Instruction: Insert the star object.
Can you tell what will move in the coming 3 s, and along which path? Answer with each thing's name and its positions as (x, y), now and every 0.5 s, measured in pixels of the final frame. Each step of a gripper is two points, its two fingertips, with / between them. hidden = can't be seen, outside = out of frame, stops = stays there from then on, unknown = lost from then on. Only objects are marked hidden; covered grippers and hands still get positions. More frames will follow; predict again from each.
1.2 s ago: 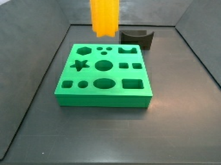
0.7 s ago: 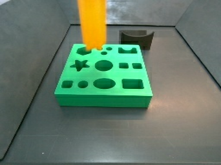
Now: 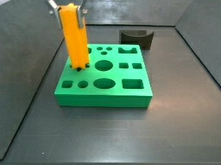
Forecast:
orange star-shaped peg: (75, 37) (74, 37) (74, 38) (74, 38) (73, 38) (74, 43) (76, 49)
robot gripper: (61, 28)/(81, 28) (59, 28)/(79, 29) (60, 28)/(77, 30) (61, 27)/(75, 31) (62, 27)/(74, 32) (64, 32)/(75, 37) (66, 38)/(77, 43)

